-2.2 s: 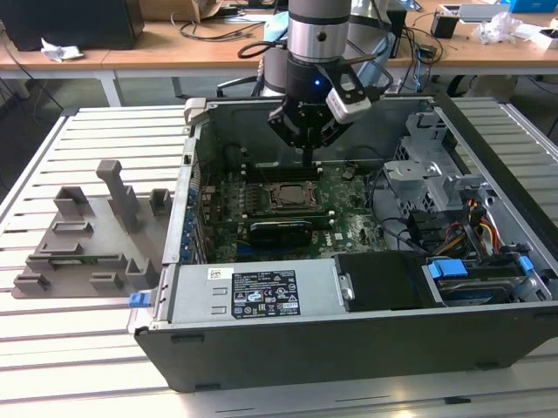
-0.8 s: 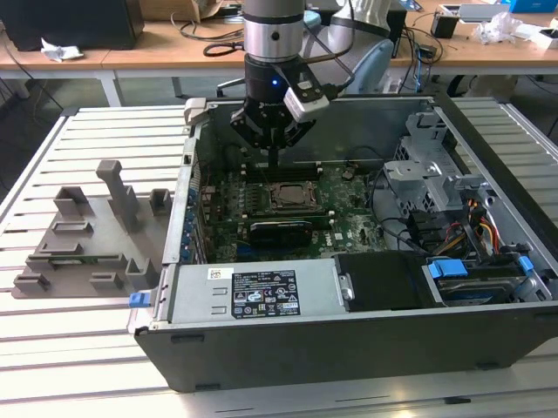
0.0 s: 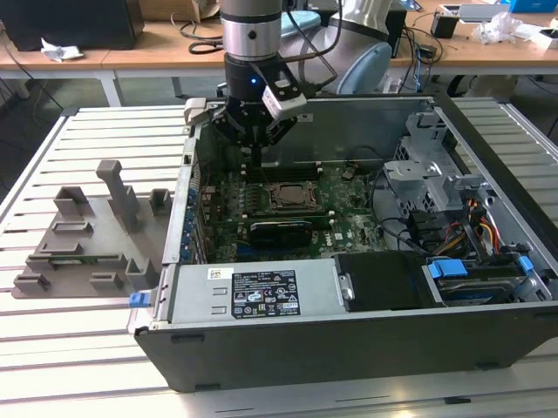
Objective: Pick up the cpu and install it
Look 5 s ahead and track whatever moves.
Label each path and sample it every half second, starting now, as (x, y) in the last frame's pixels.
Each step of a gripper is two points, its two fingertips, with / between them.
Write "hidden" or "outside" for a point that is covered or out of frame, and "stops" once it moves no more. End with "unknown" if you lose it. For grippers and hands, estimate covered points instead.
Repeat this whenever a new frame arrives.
metal CPU socket lever: (262, 172) (262, 172) (262, 172) (266, 172) (277, 174) (285, 175) stops
gripper: (259, 164)/(258, 164) (249, 159)/(249, 159) (249, 160)/(249, 160) (256, 160)/(255, 160) (269, 160)/(269, 160) (281, 160)/(280, 160) stops

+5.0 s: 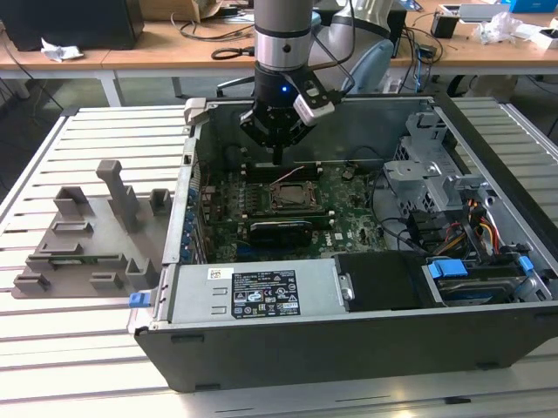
gripper: (281, 164)/(281, 164) (281, 166)/(281, 166) (281, 171)/(281, 171) (281, 174)/(281, 174) (281, 174)/(281, 174) (282, 176)/(282, 176) (285, 178)/(284, 178) (287, 179)/(286, 179) (292, 179)/(292, 179) (295, 180)/(295, 180) (296, 181)/(296, 181)

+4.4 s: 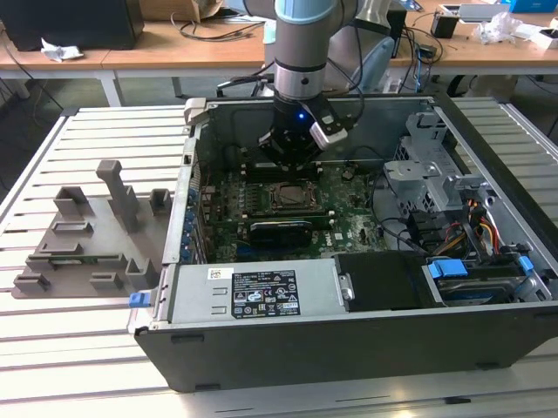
gripper: (295, 180)/(295, 180) (296, 180)/(296, 181) (299, 181)/(298, 181) (301, 181)/(301, 181) (303, 182)/(302, 182) (304, 183)/(303, 183) (304, 179)/(304, 179) (305, 181)/(305, 181) (307, 189)/(306, 189) (307, 193)/(307, 193) (308, 182)/(308, 182)

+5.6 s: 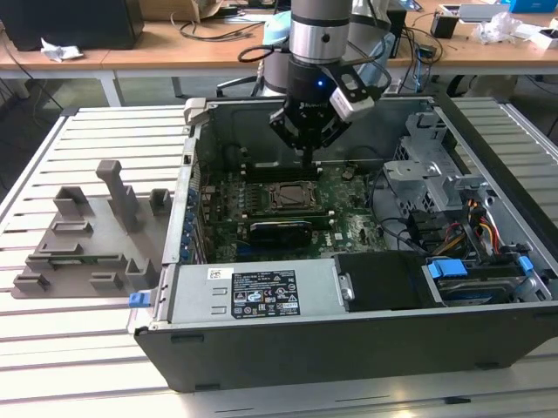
gripper: (310, 170)/(309, 170) (311, 160)/(310, 160) (312, 153)/(311, 153) (312, 153)/(311, 153) (312, 153)/(311, 153) (312, 157)/(312, 157) (313, 166)/(313, 166) (312, 168)/(311, 168) (308, 166)/(308, 166) (308, 172)/(307, 172) (306, 176)/(306, 176)

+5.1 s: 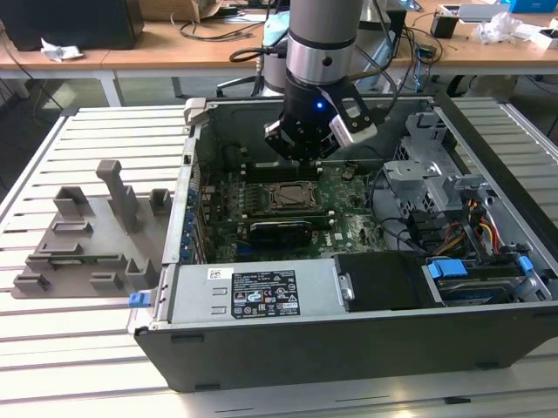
gripper: (306, 177)/(306, 177) (305, 185)/(305, 185) (303, 189)/(302, 189) (299, 194)/(299, 194) (294, 197)/(293, 197) (291, 201)/(290, 201) (288, 206)/(288, 206) (281, 211)/(280, 211) (274, 213)/(274, 213) stops

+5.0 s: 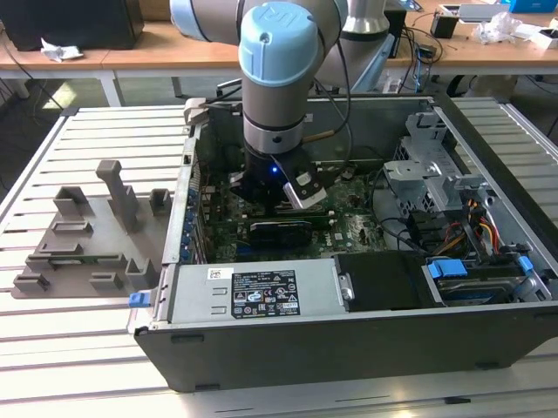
gripper: (273, 212)/(272, 212) (272, 211)/(272, 211) (272, 210)/(271, 210) (272, 209)/(271, 209) (272, 208)/(272, 208) (272, 206)/(272, 206) (272, 196)/(272, 196) (272, 185)/(272, 185) (278, 186)/(278, 186) (289, 190)/(289, 190) (289, 196)/(289, 196)

